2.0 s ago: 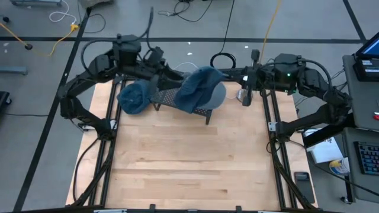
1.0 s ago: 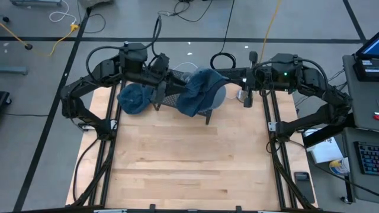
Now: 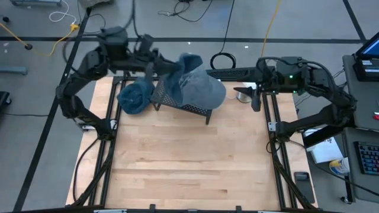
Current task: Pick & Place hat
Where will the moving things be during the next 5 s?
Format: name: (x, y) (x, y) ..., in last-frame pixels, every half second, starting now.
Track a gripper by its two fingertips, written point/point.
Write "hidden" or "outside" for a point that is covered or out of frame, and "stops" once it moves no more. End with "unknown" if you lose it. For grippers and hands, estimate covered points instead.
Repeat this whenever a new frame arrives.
teal corduroy cap: (181, 76) (176, 68) (172, 61) (169, 64) (165, 71) (166, 77) (165, 81) (166, 83) (168, 85) stops
robot's left gripper: (181, 66)/(181, 67) (161, 41)/(161, 42) (158, 41)/(158, 41) (160, 55)/(161, 56) (159, 60)/(160, 61) (160, 64)/(161, 64) (160, 64)/(161, 64) (170, 72)/(171, 72) (178, 77)/(179, 77) (180, 82)/(183, 82) (175, 81)/(183, 81)
robot's right gripper: (234, 89)/(236, 81) (235, 83)/(237, 76) (235, 84)/(237, 76) (237, 88)/(238, 81) (237, 89)/(239, 82) (238, 90)/(239, 83) (240, 93)/(241, 86) stops

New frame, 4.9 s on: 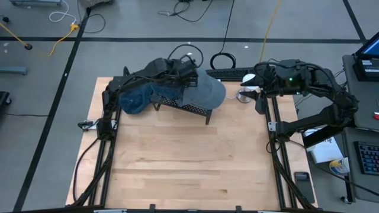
robot's left gripper: (178, 81)/(185, 81) (167, 80)/(174, 82) (153, 65)/(161, 67) (133, 49)/(141, 50) (124, 60)/(131, 61) (122, 76)/(130, 77) (124, 81)/(131, 82) (127, 87)/(133, 87) (128, 89)/(133, 90) (133, 90)/(133, 90) (130, 84)/(130, 84)
robot's right gripper: (240, 93)/(241, 86) (239, 93)/(240, 86) (237, 94)/(239, 87) (231, 93)/(232, 87) (229, 94)/(230, 87) (229, 96)/(229, 89) (226, 103)/(226, 97) (225, 103)/(225, 97) (225, 103)/(225, 97) (225, 103)/(225, 96) (223, 101)/(222, 95)

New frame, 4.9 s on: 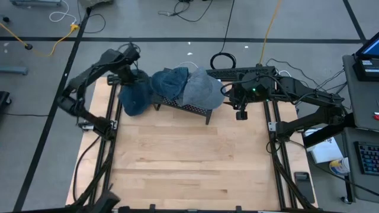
teal corduroy cap: (135, 93) (130, 83) (142, 74) (156, 69) (177, 76) (194, 81) (199, 72) (200, 73) (217, 66) (236, 49) (234, 51)
robot's left gripper: (130, 86)/(130, 86) (124, 80)/(124, 80) (134, 71)/(134, 71) (148, 64)/(148, 64) (176, 72)/(176, 72) (186, 74)/(186, 74) (190, 65)/(190, 65) (192, 62)/(192, 62) (193, 63)/(195, 66) (192, 56)/(197, 57) (200, 51)/(203, 51)
robot's right gripper: (224, 102)/(224, 95) (221, 100)/(221, 94) (221, 103)/(221, 96) (225, 96)/(226, 86) (227, 80)/(227, 72) (215, 86)/(214, 79) (209, 93)/(208, 84) (211, 86)/(211, 82) (231, 78)/(231, 77) (250, 66)/(250, 66) (253, 71)/(253, 70)

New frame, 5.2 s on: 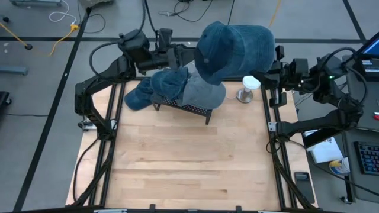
teal corduroy cap: (233, 51) (233, 49) (232, 47) (260, 39) (250, 42) (243, 43) (248, 41) (239, 43) (235, 44) (232, 50) (229, 52)
robot's left gripper: (205, 49)/(205, 51) (205, 65)/(196, 69) (208, 47)/(203, 51) (204, 33)/(201, 34) (209, 48)/(208, 50) (210, 50)/(208, 52) (207, 41)/(207, 42) (207, 46)/(209, 47) stops
robot's right gripper: (251, 71)/(251, 71) (253, 64)/(253, 64) (243, 70)/(243, 69) (282, 62)/(282, 61) (264, 65)/(264, 65) (252, 67)/(252, 67) (272, 60)/(272, 60) (253, 63)/(253, 63) (251, 65)/(251, 65) (246, 71)/(246, 70) (241, 75)/(241, 75)

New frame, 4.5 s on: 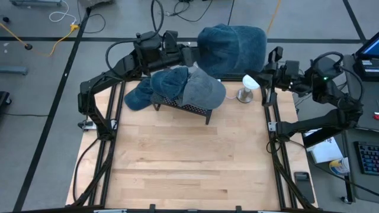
teal corduroy cap: (232, 50) (229, 52) (227, 54) (228, 53) (224, 53) (208, 55) (202, 35) (199, 27) (202, 35) (212, 45) (228, 53)
robot's left gripper: (203, 47)/(207, 48) (205, 46)/(208, 47) (207, 49)/(208, 49) (208, 57)/(208, 57) (200, 52)/(200, 52) (203, 43)/(203, 43) (193, 16)/(193, 16) (183, 9)/(183, 9) (188, 21)/(188, 21) (197, 32)/(197, 32) (199, 31)/(199, 35)
robot's right gripper: (246, 71)/(246, 70) (241, 75)/(241, 75) (237, 75)/(237, 75) (243, 69)/(243, 69) (243, 69)/(244, 68) (254, 82)/(256, 74) (240, 73)/(241, 70) (229, 60)/(223, 63) (222, 54)/(215, 57) (229, 53)/(224, 53) (248, 54)/(248, 54)

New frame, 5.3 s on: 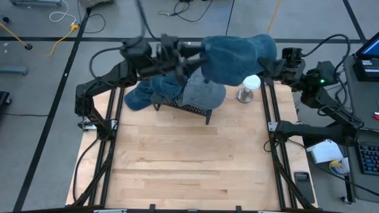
teal corduroy cap: (237, 59) (237, 66) (233, 76) (229, 83) (228, 83) (213, 76) (181, 63) (169, 53) (166, 43) (157, 47) (151, 51)
robot's left gripper: (205, 48)/(208, 58) (209, 72)/(208, 89) (201, 73)/(201, 92) (205, 75)/(205, 91) (209, 78)/(209, 88) (206, 63)/(208, 65) (173, 36)/(175, 37) (149, 33)/(151, 34) (165, 25)/(167, 26) (146, 29)/(148, 29) (144, 47)/(146, 46)
robot's right gripper: (258, 58)/(258, 58) (259, 61)/(259, 61) (253, 70)/(253, 70) (250, 69)/(249, 69) (248, 73)/(248, 73) (248, 76)/(247, 77) (252, 98)/(248, 98) (250, 96)/(246, 96) (253, 98)/(248, 97) (251, 97)/(246, 97) (247, 96)/(242, 96)

